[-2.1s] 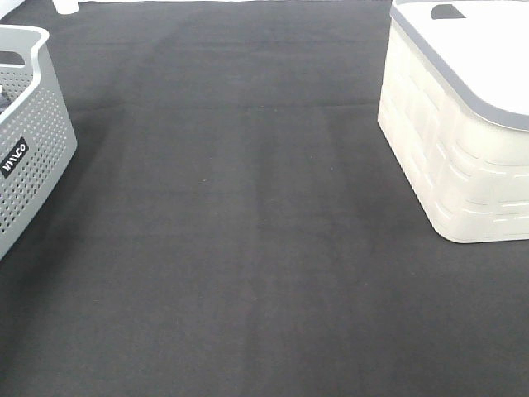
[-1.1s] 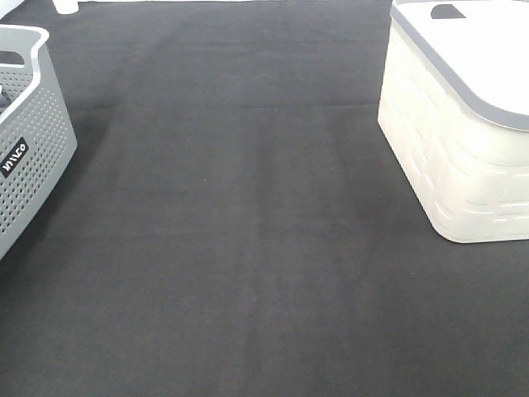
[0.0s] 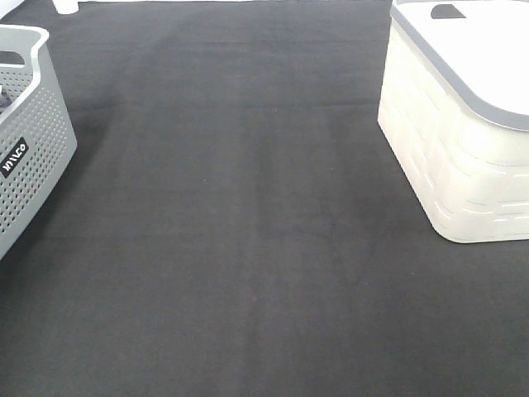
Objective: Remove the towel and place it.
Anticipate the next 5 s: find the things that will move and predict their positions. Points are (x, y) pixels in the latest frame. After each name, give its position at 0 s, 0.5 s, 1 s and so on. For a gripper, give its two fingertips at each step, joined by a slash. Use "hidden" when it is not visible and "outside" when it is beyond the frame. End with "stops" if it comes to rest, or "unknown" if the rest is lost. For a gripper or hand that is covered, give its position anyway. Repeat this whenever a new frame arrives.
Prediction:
grey-purple towel: (3, 103) (3, 103) (3, 103) (3, 105) hidden (45, 50) (120, 74) (201, 95) (273, 110) (281, 135) (305, 145)
right gripper: outside outside outside outside outside outside (436, 157)/(459, 114) (413, 149)/(436, 109) (375, 134)/(399, 100) (355, 114)/(380, 84) (342, 90)/(370, 65)

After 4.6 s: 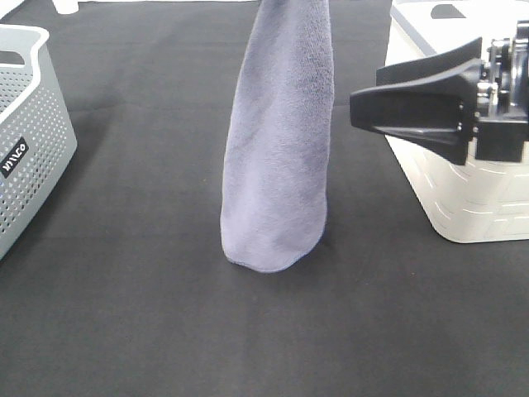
grey-purple towel: (281, 141) (310, 145) (326, 147) (327, 152) (324, 155) (320, 159) (318, 165) (318, 175) (307, 168) (307, 118) (268, 95)
right gripper: (351, 109)/(377, 80) (341, 89)/(373, 63) (335, 87)/(379, 61) (327, 112)/(369, 86) (320, 177)/(359, 146) (313, 241)/(350, 206) (333, 275)/(359, 244) (391, 265)/(398, 250) (442, 177)/(439, 169) (480, 54)/(477, 46) (418, 48)/(413, 42)

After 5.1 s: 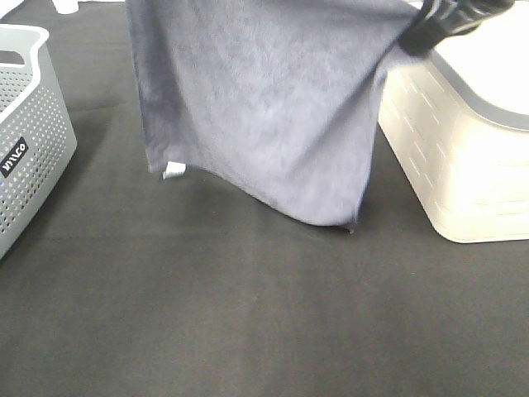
grey-purple towel: (263, 93) (278, 75) (254, 56) (250, 52) (250, 56) (244, 52) (238, 66) (232, 113) (238, 143) (246, 173) (245, 196)
left gripper: outside outside outside outside outside outside outside (131, 110)/(138, 107) (120, 169)/(127, 168) (110, 219)/(117, 218) (102, 248)/(109, 247)
right gripper: (408, 48)/(403, 42) (416, 15)/(411, 10) outside (342, 12)/(338, 8) outside (336, 9)/(331, 6) outside (337, 109)/(343, 111) (350, 163)/(357, 164) (366, 222)/(373, 221) (369, 263)/(376, 261)

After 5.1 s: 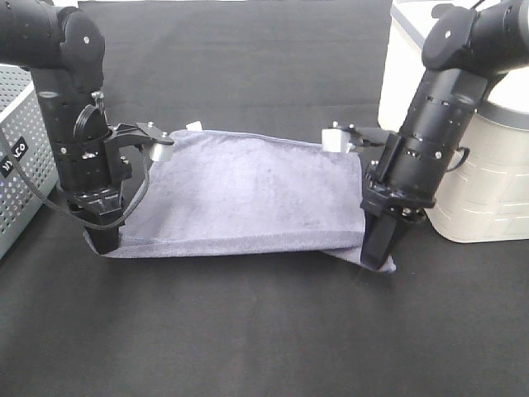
grey-purple towel: (245, 198) (245, 202) (244, 210) (242, 220) (241, 224) stops
left gripper: (101, 251)/(108, 251) (100, 253)/(108, 253) (99, 259)/(107, 259) (97, 273)/(106, 273) (96, 283)/(108, 286) (95, 292)/(112, 299) (94, 301)/(115, 313) (80, 278)/(97, 285) (67, 255)/(79, 257) (54, 233)/(63, 231) (53, 231)/(62, 230)
right gripper: (369, 268)/(376, 266) (368, 277)/(378, 276) (364, 288)/(383, 286) (353, 290)/(386, 289) (351, 288)/(387, 288) (350, 286)/(387, 287) (349, 284)/(387, 285) (336, 270)/(371, 268) (322, 257)/(355, 250) (310, 246)/(341, 236) (317, 270)/(345, 259)

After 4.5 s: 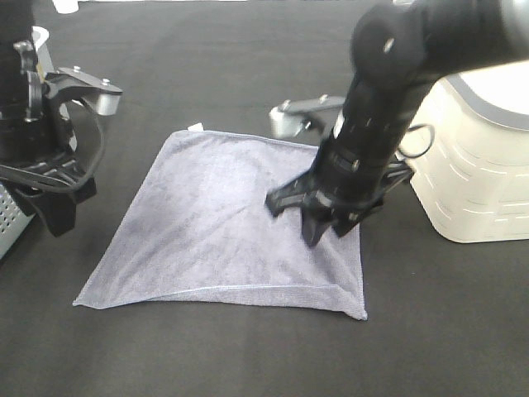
left gripper: (54, 233)/(63, 232) (53, 231)/(62, 230) (53, 230)/(62, 228) (53, 229)/(62, 227) (54, 228)/(63, 227) (54, 229)/(63, 227) (55, 229)/(64, 227) (34, 219)/(71, 228) (8, 184)/(68, 201) outside outside
right gripper: (310, 244)/(341, 234) (316, 268)/(344, 257) (323, 294)/(349, 283) (313, 295)/(339, 285) (303, 297)/(330, 286) (316, 333)/(340, 323) (326, 363)/(355, 353) (314, 310)/(363, 299) (315, 203)/(381, 190) (391, 94)/(464, 90) (480, 69)/(518, 72)

